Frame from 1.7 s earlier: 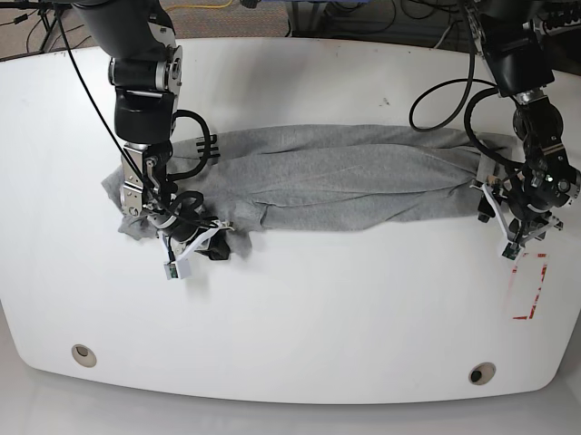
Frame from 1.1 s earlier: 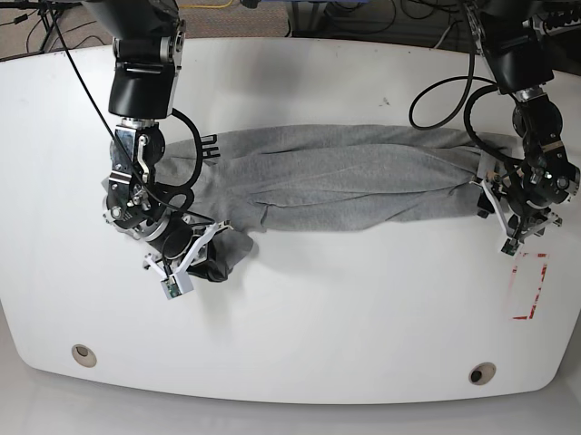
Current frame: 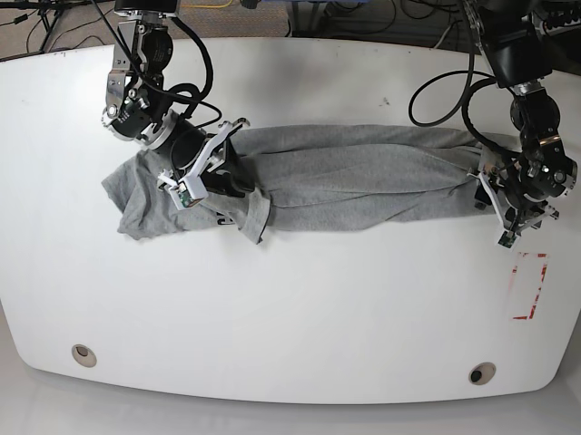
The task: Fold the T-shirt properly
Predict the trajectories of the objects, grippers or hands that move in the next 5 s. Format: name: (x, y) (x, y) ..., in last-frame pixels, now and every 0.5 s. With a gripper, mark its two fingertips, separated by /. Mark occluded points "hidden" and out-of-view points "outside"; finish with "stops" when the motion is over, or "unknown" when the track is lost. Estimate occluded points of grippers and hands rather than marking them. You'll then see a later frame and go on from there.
gray T-shirt with black lettering: (307, 180) (307, 180) (307, 180) (307, 180) (307, 180) (307, 180) (307, 180) (307, 183) (307, 185) (286, 185) (268, 185)
robot's left gripper: (503, 220)/(479, 209) (505, 219)/(481, 208) (526, 218)/(501, 213) (510, 184)/(487, 180) (520, 202)/(498, 199) (530, 194)/(508, 195) (507, 188)/(486, 189) (489, 188)/(486, 188) (490, 212)/(487, 210) (411, 215)/(408, 212) (355, 224)/(353, 221)
robot's right gripper: (253, 189)/(243, 195) (239, 184)/(210, 199) (203, 215)/(195, 218) (197, 204)/(191, 206) stops

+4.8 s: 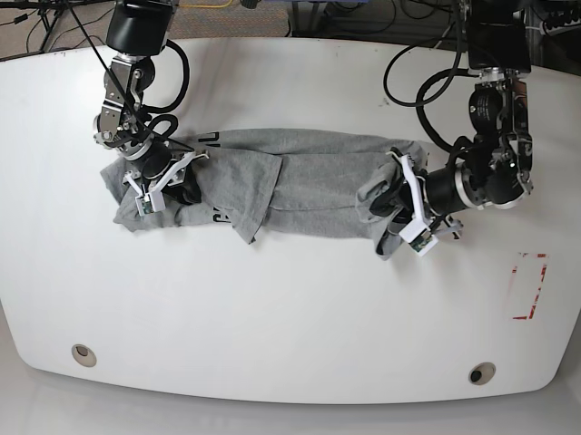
gray T-shirt with black lettering: (273, 185) (264, 185) (261, 184) (260, 184) (261, 184) (258, 185) (255, 187) (260, 190) (271, 193) stops
robot's left gripper: (373, 217)/(370, 214) (342, 220)/(339, 218) (325, 216)/(317, 206) (306, 234)/(291, 210) (376, 231)/(359, 213) (384, 205)/(377, 200) (373, 211)/(367, 207) (389, 218)/(383, 213) (400, 218)/(394, 214) stops
robot's right gripper: (196, 203)/(190, 205) (195, 204)/(189, 206) (195, 205)/(189, 206) (196, 205)/(190, 206) (201, 205)/(195, 207) (206, 215)/(200, 217) (184, 249)/(145, 256) (125, 248)/(94, 243) (114, 224)/(92, 211) (137, 210)/(116, 198) (150, 207)/(129, 196)

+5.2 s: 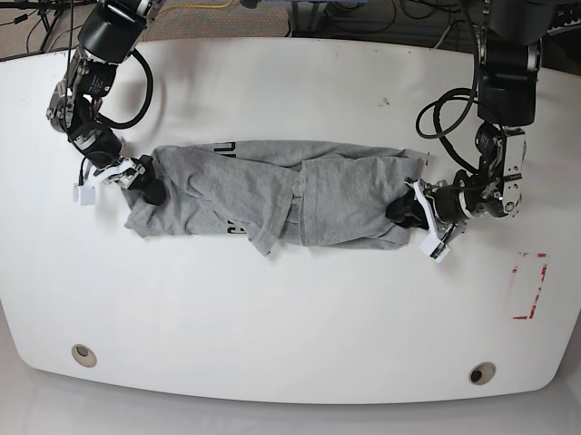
gray T-shirt with black lettering: (273, 193) (276, 195) (279, 196) (282, 198) (299, 202) (317, 205) (335, 209) (335, 208) (341, 207) (361, 209) (383, 209)
robot's left gripper: (401, 218)/(394, 214) (401, 218)/(394, 214) (401, 218)/(394, 214) (401, 218)/(395, 214) (401, 221)/(395, 217) (392, 227)/(385, 223) (375, 226)/(368, 222) (373, 226)/(366, 222) (375, 228)/(363, 220) (426, 238)/(403, 225) (508, 271)/(481, 262)
robot's right gripper: (157, 206)/(139, 198) (155, 212)/(150, 209) (160, 217)/(159, 216) (163, 232)/(161, 232) (220, 246)/(217, 247) (305, 234)/(302, 237) (370, 235)/(367, 238) (376, 244)/(373, 246) (384, 237)/(362, 250) (382, 238)/(346, 261) (374, 222)/(339, 244)

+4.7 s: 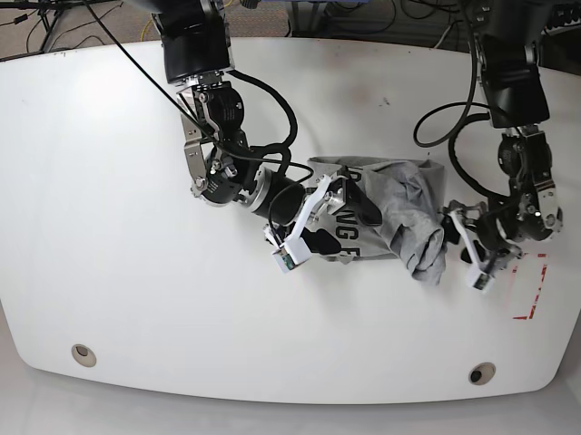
gray T-shirt with black lettering: (380, 211) (385, 208) (385, 208) (385, 208) (385, 208) (381, 208) (369, 207) (356, 206) (359, 209) stops
robot's left gripper: (458, 258)/(434, 245) (562, 275)/(534, 270) outside (535, 216)/(525, 214) (437, 223)/(428, 219) (415, 216)/(406, 211) (396, 222)/(388, 217) (388, 234)/(381, 228) (378, 275)/(371, 267) (381, 238)/(373, 229) (354, 199)/(346, 192)
robot's right gripper: (375, 228)/(340, 251) (375, 220)/(340, 241) (373, 251)/(354, 259) (349, 254)/(342, 256) (354, 257)/(348, 262) (352, 255)/(346, 259) (311, 230)/(305, 233) (285, 173)/(278, 176) (291, 166)/(284, 169) (297, 234)/(290, 239) (320, 249)/(313, 253)

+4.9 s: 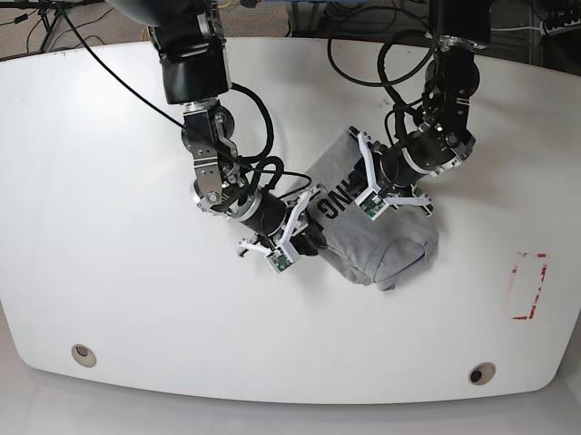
gray T-shirt with black lettering: (361, 209) (362, 211) (357, 208) (358, 206) (363, 205) (372, 204) (418, 199) (464, 195) (505, 180) (535, 168) (548, 168)
robot's left gripper: (358, 203)/(350, 196) (355, 192)/(347, 187) (381, 188)/(373, 181) (408, 192)/(400, 185) (366, 256)/(356, 250) (376, 247)/(350, 242) (385, 239)/(359, 231) (470, 241)/(445, 231) (511, 221)/(488, 210) (542, 214)/(521, 203) (568, 237)/(547, 225)
robot's right gripper: (320, 249)/(314, 253) (302, 233)/(296, 236) (293, 183)/(286, 186) (291, 168)/(284, 172) (270, 193)/(263, 197) (255, 200)/(248, 203) stops

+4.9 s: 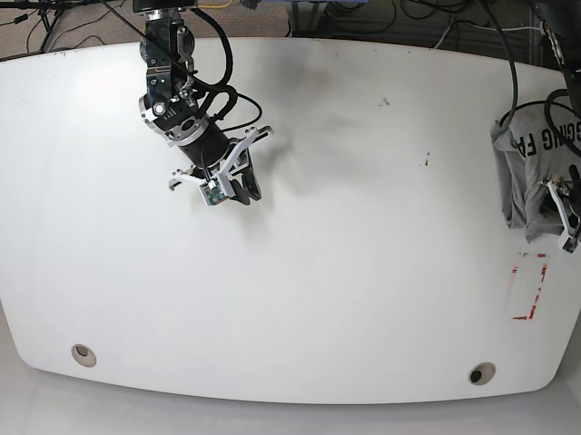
gray T-shirt with black lettering: (548, 168) (548, 168) (548, 168) (556, 171) (572, 162) (579, 146) stops
robot's left gripper: (564, 228)/(543, 216) (571, 252)/(548, 240) (555, 180)/(529, 170) (537, 155)/(512, 148) (573, 137)/(550, 131) outside/(562, 150) (561, 198)/(534, 188) (511, 225)/(481, 220) (462, 180)/(431, 176) (455, 80)/(426, 75) outside
robot's right gripper: (256, 200)/(248, 203) (256, 200)/(249, 204) (256, 201)/(249, 205) (255, 204)/(247, 208) (254, 203)/(246, 207) (256, 196)/(248, 200) (254, 201)/(246, 205) (241, 221)/(233, 225) (202, 172)/(194, 175) (184, 97)/(176, 99) (196, 5)/(189, 7)

